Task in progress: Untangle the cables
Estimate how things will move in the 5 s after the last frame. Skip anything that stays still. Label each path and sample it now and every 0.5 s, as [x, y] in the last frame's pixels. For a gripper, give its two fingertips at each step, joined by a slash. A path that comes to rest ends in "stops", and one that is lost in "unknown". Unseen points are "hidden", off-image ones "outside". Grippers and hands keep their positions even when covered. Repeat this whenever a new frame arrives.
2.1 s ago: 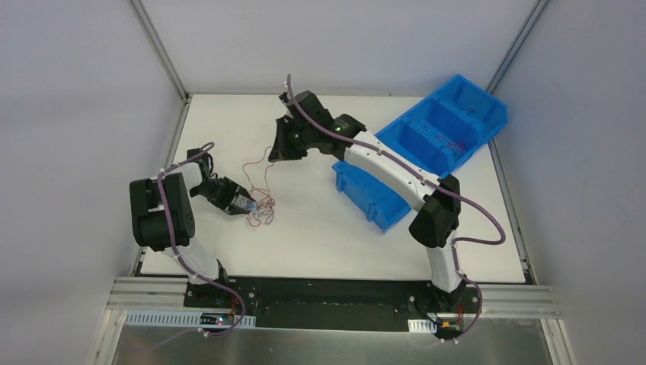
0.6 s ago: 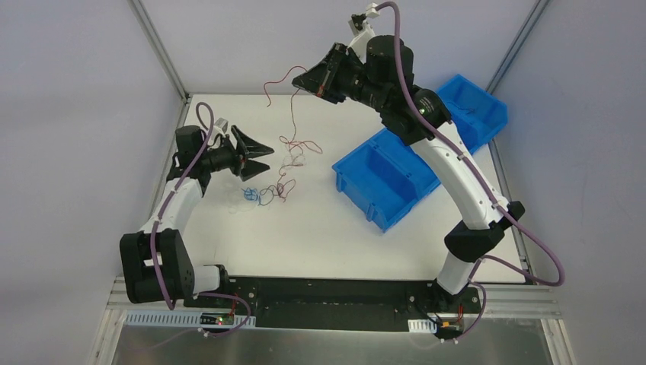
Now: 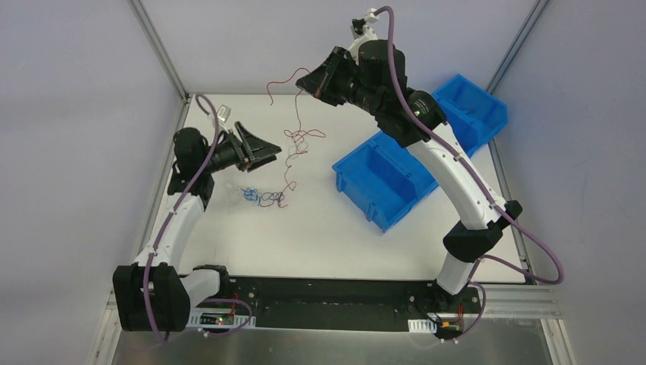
red cable: [297, 137] [301, 139] [300, 137] [299, 134] [296, 129] [315, 118] [336, 112] [350, 114] [351, 124] [333, 147] [305, 172]
robot's left gripper: [276, 154]/[281, 147] [276, 159]/[290, 168] [276, 149]/[291, 158] [284, 137]/[300, 147] [292, 142]/[293, 143] [255, 178]/[256, 177] [244, 202]/[245, 201] [243, 203]/[246, 201] [242, 204]/[245, 201] [245, 201]/[246, 200] [247, 202]/[248, 202]
robot's right gripper: [299, 82]/[299, 82] [302, 77]/[302, 77] [301, 76]/[301, 76] [301, 71]/[301, 71] [310, 63]/[310, 63] [388, 21]/[388, 21] outside outside outside [324, 103]/[324, 103] [306, 182]/[325, 182]

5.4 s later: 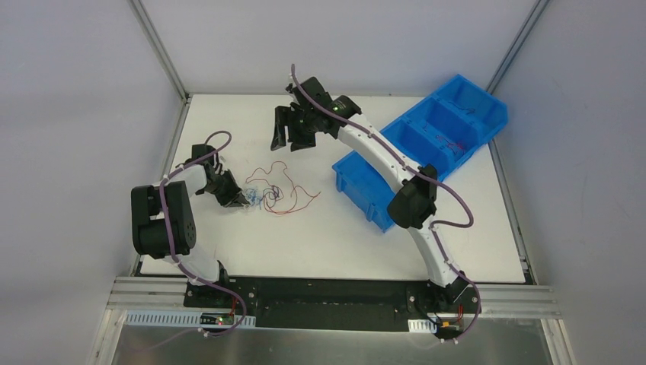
red cable: [284, 192] [284, 192] [284, 192] [284, 192] [289, 165] [298, 124] [320, 133] [335, 179] [338, 223] [331, 221] [329, 219]
dark purple cable: [273, 195] [273, 195] [275, 194] [276, 193] [273, 188] [268, 182] [276, 188] [281, 192] stops
robot's right gripper: [273, 149]/[291, 149] [271, 166]/[286, 163] [271, 175]/[285, 167] [257, 177]/[269, 167] [270, 160]/[270, 160] [309, 60]/[309, 60] [331, 36]/[331, 36] [326, 159]/[326, 159] [332, 212]/[337, 209] [326, 229]/[347, 214] [327, 220]/[331, 217]

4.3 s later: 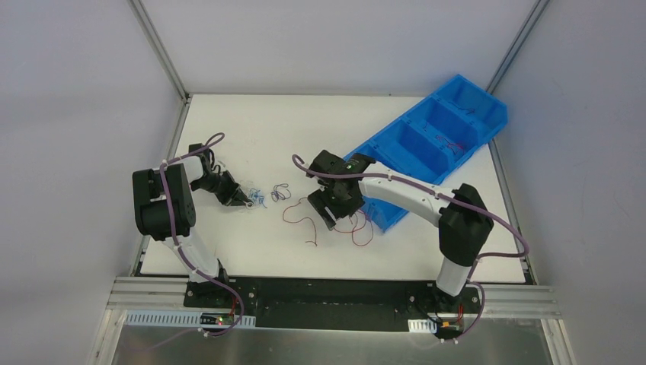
red cable: [331, 221] [331, 221] [325, 217] [321, 219] [318, 220] [334, 209] [375, 177] [415, 145] [442, 124] stops
blue cable: [256, 197] [256, 197] [256, 197] [256, 197] [256, 197] [256, 196] [256, 195] [256, 194] [256, 194] [256, 194] [268, 191]
robot's left gripper: [249, 205]/[250, 205] [249, 205]/[250, 205] [249, 205]/[250, 205] [249, 205]/[250, 205] [249, 205]/[250, 205] [249, 205]/[250, 204] [250, 202]/[251, 201] [251, 201]/[252, 201] [251, 201]/[252, 200] [252, 201]/[252, 200] [263, 195]/[264, 194]
robot's right gripper: [330, 228]/[348, 215] [323, 229]/[343, 214] [321, 212]/[321, 212] [303, 217]/[316, 208] [310, 221]/[314, 217] [301, 184]/[301, 184] [425, 91]/[425, 91] [450, 95]/[450, 95] [444, 105]/[451, 110] [397, 91]/[416, 101] [331, 149]/[349, 154]

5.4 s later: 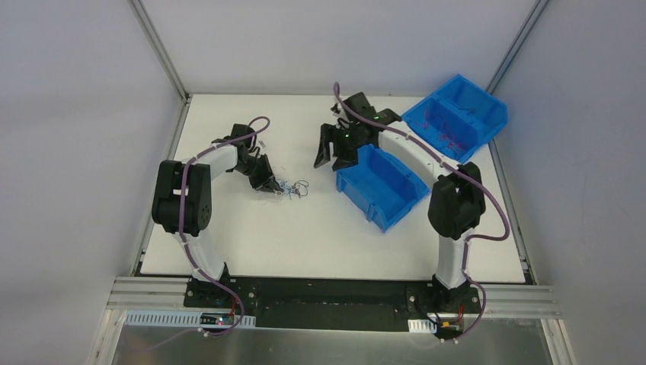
dark purple cable: [299, 189] [298, 189] [297, 190] [299, 169] [325, 118] [327, 129] [322, 149] [325, 150] [331, 147] [362, 135] [420, 113]
blue cable: [286, 189] [275, 189] [272, 189] [273, 188] [268, 182] stops
white cable: [277, 189] [268, 191] [264, 192] [265, 192] [260, 187] [249, 187] stops
robot's left gripper: [281, 191]/[282, 190] [272, 197]/[273, 196] [267, 198]/[267, 197] [268, 196]/[269, 196] [259, 192]/[261, 190] [279, 125]/[291, 114] [316, 126]/[317, 117] [325, 133]/[326, 123] [330, 134]/[330, 131] [308, 114]/[308, 113] [298, 124]/[302, 104]
robot's right gripper: [316, 166]/[332, 169] [288, 187]/[304, 183] [295, 191]/[305, 189] [302, 167]/[302, 167] [337, 107]/[337, 107] [331, 127]/[331, 127] [324, 150]/[324, 150] [328, 147]/[328, 147] [334, 144]/[334, 144] [359, 138]/[359, 138] [407, 102]/[407, 102]

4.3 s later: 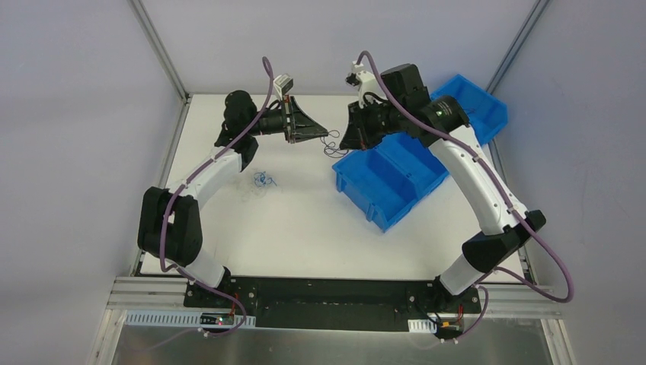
dark purple cable: [334, 145] [392, 123] [451, 102] [468, 100] stops
blue cable: [263, 179] [263, 179] [263, 179] [266, 182] [272, 187] [278, 193] [284, 197] [284, 197] [286, 198] [289, 200] [294, 203]
white cable: [247, 187] [247, 187] [247, 187] [253, 188] [262, 193] [271, 198] stops
robot's left gripper: [326, 128]/[326, 128] [309, 115]/[309, 112] [278, 130]/[288, 109] [240, 151]/[257, 129] [228, 186]/[250, 168] [251, 198]/[254, 196] [246, 186]/[259, 176] [242, 190]/[254, 180] [248, 187]/[251, 184] [246, 170]/[246, 169] [242, 184]/[251, 173]
robot's right gripper: [342, 146]/[342, 146] [370, 129]/[370, 129] [444, 87]/[444, 87] [476, 71]/[483, 79] [432, 76]/[452, 91] [319, 144]/[333, 144] [295, 172]/[308, 169] [277, 182]/[292, 180] [262, 204]/[276, 200] [282, 205]/[284, 204] [290, 211]/[290, 211]

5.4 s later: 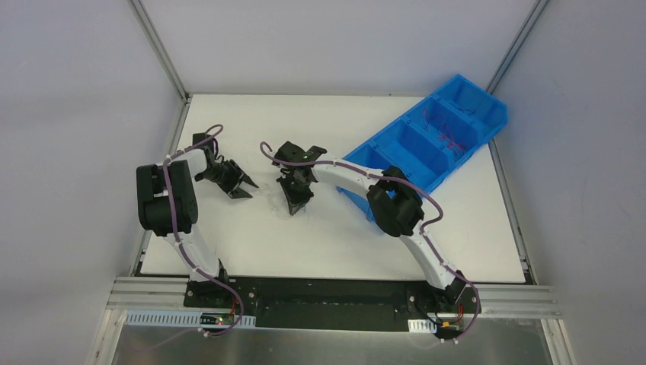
blue cable: [296, 204] [298, 205] [300, 206] [297, 204] [296, 199] [285, 185] [280, 178] [275, 171] [282, 182] [289, 181] [292, 163]
white cable: [277, 200] [272, 189] [268, 178] [255, 171] [254, 150] [264, 132] [265, 134] [266, 136] [277, 158] [288, 165] [297, 149]
robot's left gripper: [251, 195]/[257, 187] [257, 188]/[257, 187] [228, 123]/[229, 122] [208, 98]/[207, 98] [203, 66]/[203, 65] [237, 70]/[237, 69] [247, 82]/[247, 81] [261, 85]/[261, 84] [257, 78]/[256, 76] [248, 144]/[260, 131] [252, 157]/[265, 153]
robot's right gripper: [293, 214]/[293, 214] [296, 216]/[296, 216] [304, 222]/[304, 222] [311, 228]/[311, 228] [322, 238]/[322, 238] [303, 215]/[319, 208] [280, 165]/[299, 157] [270, 152]/[286, 144] [273, 158]/[273, 158] [273, 147]/[273, 147] [275, 143]/[275, 143]

